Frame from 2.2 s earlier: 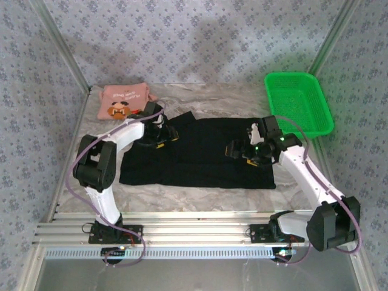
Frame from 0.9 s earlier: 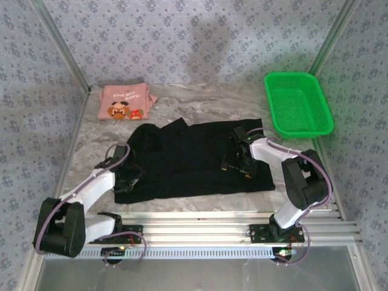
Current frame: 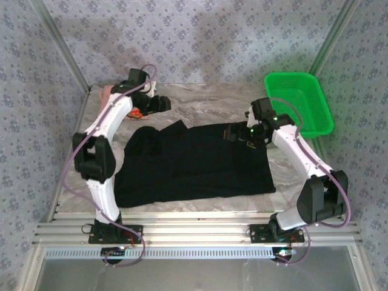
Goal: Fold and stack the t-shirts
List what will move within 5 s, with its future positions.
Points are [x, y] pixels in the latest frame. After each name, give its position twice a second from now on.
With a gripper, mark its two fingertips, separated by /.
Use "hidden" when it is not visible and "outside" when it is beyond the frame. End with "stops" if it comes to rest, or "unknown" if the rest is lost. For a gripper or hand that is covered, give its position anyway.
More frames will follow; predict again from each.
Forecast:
robot's left gripper: [146, 111]/[160, 109] [164, 115]/[175, 118] [163, 117]/[173, 120] [164, 117]/[172, 119] [164, 117]/[173, 119] [167, 118]/[174, 120] [175, 122]/[175, 122] [159, 114]/[159, 114] [153, 106]/[153, 106] [145, 99]/[145, 99] [143, 102]/[143, 102]
robot's right gripper: [227, 138]/[247, 144] [227, 138]/[245, 143] [229, 140]/[246, 147] [229, 141]/[247, 148] [232, 141]/[249, 148] [234, 139]/[250, 147] [238, 137]/[254, 146] [242, 130]/[259, 140] [249, 119]/[264, 128] [246, 118]/[260, 123] [249, 119]/[262, 122]

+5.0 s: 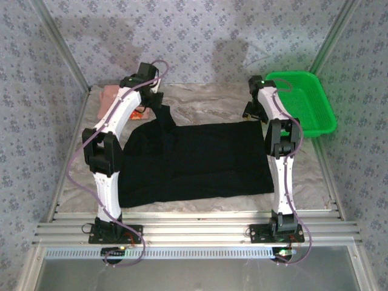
black t-shirt: [192, 162] [192, 162] [192, 160] [192, 158] [193, 156] [195, 154] [195, 154] [195, 159] [194, 164] [194, 167] [195, 168]
robot's left gripper: [143, 102]/[143, 102] [142, 102]/[142, 102] [138, 102]/[138, 102] [133, 102]/[133, 102] [120, 100]/[120, 100] [117, 97]/[117, 97] [120, 101]/[120, 101] [119, 132]/[119, 132] [115, 159]/[115, 159] [116, 167]/[116, 167] [120, 170]/[120, 170]
robot's right gripper: [249, 119]/[262, 122] [252, 121]/[261, 125] [256, 122]/[259, 123] [257, 121]/[258, 121] [260, 116]/[260, 116] [262, 113]/[263, 113] [263, 112]/[264, 112] [266, 127]/[266, 127] [267, 145]/[267, 145] [266, 151]/[267, 151] [266, 152]/[268, 153]

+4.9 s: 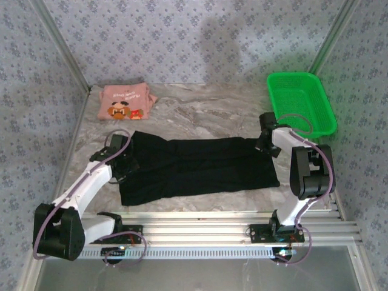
black t-shirt: [195, 168] [195, 168] [195, 168] [195, 168] [195, 168] [195, 168] [195, 168] [195, 168] [195, 168] [195, 168] [187, 166]
robot's left gripper: [119, 169]/[119, 169] [110, 174]/[118, 169] [119, 144]/[132, 138] [124, 150]/[135, 144] [122, 158]/[132, 152] [119, 161]/[129, 156] [115, 159]/[125, 154] [116, 154]/[128, 149] [132, 147]/[143, 142] [134, 149]/[144, 145] [124, 152]/[132, 148]
robot's right gripper: [267, 152]/[267, 152] [267, 151]/[275, 155] [262, 146]/[270, 151] [250, 152]/[258, 157] [246, 153]/[252, 158] [249, 154]/[250, 155] [245, 160]/[245, 160] [246, 153]/[254, 159] [260, 140]/[268, 144] [261, 140]/[268, 143] [254, 139]/[262, 141]

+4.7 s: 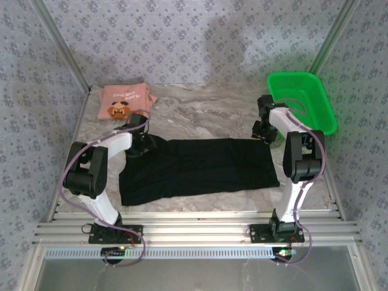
black t-shirt: [195, 168] [181, 165] [181, 165] [182, 165] [183, 164] [185, 162] stops
robot's left gripper: [133, 150]/[142, 147] [118, 153]/[126, 149] [121, 152]/[129, 149] stops
robot's right gripper: [257, 139]/[265, 142] [254, 142]/[262, 145] [250, 141]/[257, 144] [249, 139]/[254, 141] [254, 137]/[254, 137] [255, 130]/[256, 130] [254, 127]/[257, 128] [252, 128]/[255, 129] [253, 130]/[253, 131] [254, 128]/[254, 128] [253, 123]/[254, 123]

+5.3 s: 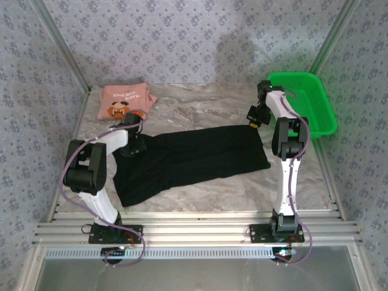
black t-shirt: [186, 160] [187, 159] [188, 159] [188, 159] [188, 160] [189, 160] [190, 159] [192, 155] [194, 152] [201, 149] [209, 146]
robot's left gripper: [122, 151]/[130, 149] [123, 151]/[131, 149] [117, 139]/[130, 134] [131, 152]/[143, 149] [140, 153]/[152, 151] [150, 158]/[161, 158] [148, 151]/[161, 151] [130, 165]/[141, 161] [132, 153]/[142, 150] [152, 122]/[163, 122] [154, 111]/[167, 111]
robot's right gripper: [254, 125]/[254, 125] [255, 123]/[257, 124] [242, 108]/[257, 114] [213, 123]/[228, 125] [212, 126]/[226, 127] [215, 126]/[230, 128] [217, 125]/[233, 128] [222, 140]/[239, 145] [229, 157]/[247, 161] [235, 172]/[254, 176] [243, 173]/[263, 176]

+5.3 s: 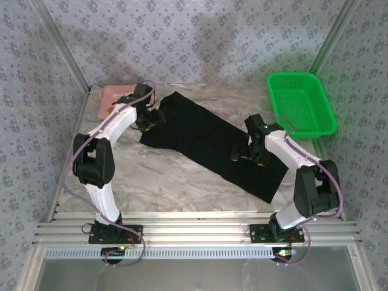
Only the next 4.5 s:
black t-shirt: [215, 144] [219, 142] [222, 139] [214, 141] [205, 144] stops
robot's left gripper: [139, 126]/[151, 122] [146, 134]/[153, 131] [154, 112]/[161, 109] [162, 101]/[169, 98] [165, 94]/[172, 89] [157, 78]/[168, 71] [152, 127]/[168, 122] [147, 185]/[162, 181] [161, 194]/[173, 190] [170, 198]/[181, 194]
robot's right gripper: [236, 160]/[257, 163] [230, 158]/[247, 162] [233, 167]/[247, 170] [217, 169]/[231, 175] [193, 170]/[206, 180] [192, 155]/[211, 165] [229, 185]/[249, 191] [235, 200]/[250, 207] [233, 200]/[244, 206] [233, 200]/[243, 206]

